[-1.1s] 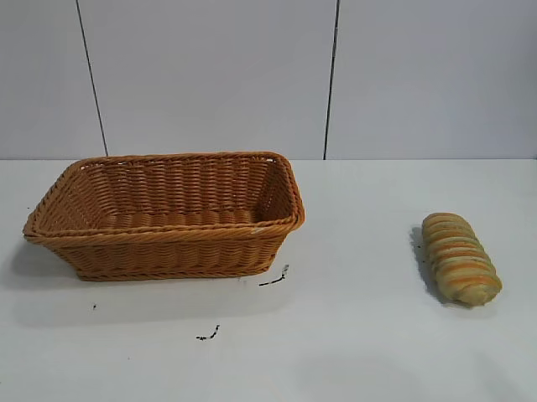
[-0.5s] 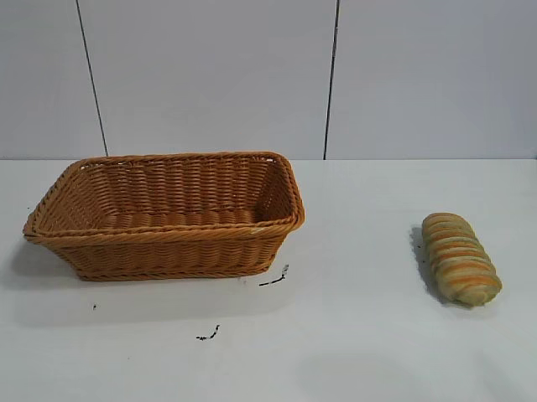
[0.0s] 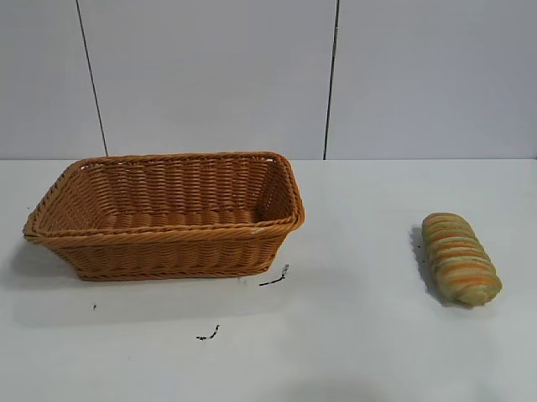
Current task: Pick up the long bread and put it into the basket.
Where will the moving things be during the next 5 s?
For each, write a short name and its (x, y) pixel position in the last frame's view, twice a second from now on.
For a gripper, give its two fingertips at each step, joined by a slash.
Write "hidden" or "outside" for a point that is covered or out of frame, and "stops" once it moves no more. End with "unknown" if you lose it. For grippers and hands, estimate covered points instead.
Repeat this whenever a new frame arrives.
long ridged bread: (460, 259) (460, 259) (460, 259) (461, 259) (464, 259) (464, 256) (394, 195) (325, 133) (255, 71) (163, 157) (163, 177)
black robot gripper: outside (522, 154)/(535, 157) (478, 176)/(535, 179) (448, 209)/(526, 209) (448, 237)/(507, 231) (446, 261)/(486, 250) (380, 203)/(415, 189) (314, 144)/(344, 128) (248, 85)/(274, 67) (168, 175)/(187, 160) (155, 207)/(186, 183)

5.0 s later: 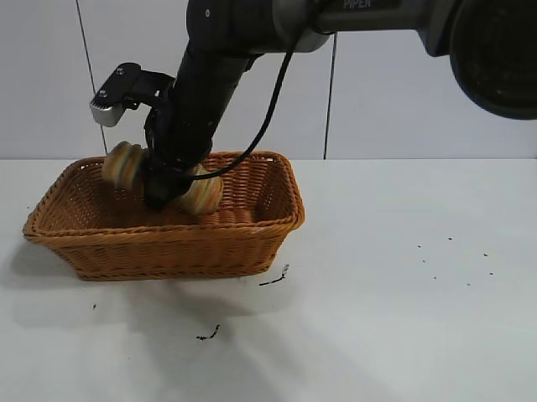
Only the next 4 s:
long ridged bread: (163, 178) (141, 218) stops
black robot gripper: (154, 209)/(186, 184) (133, 191)/(177, 149) (176, 117)/(239, 101) (311, 96)/(375, 94) (394, 100)/(461, 102) (455, 91)/(504, 94) (505, 82)/(535, 85) outside outside

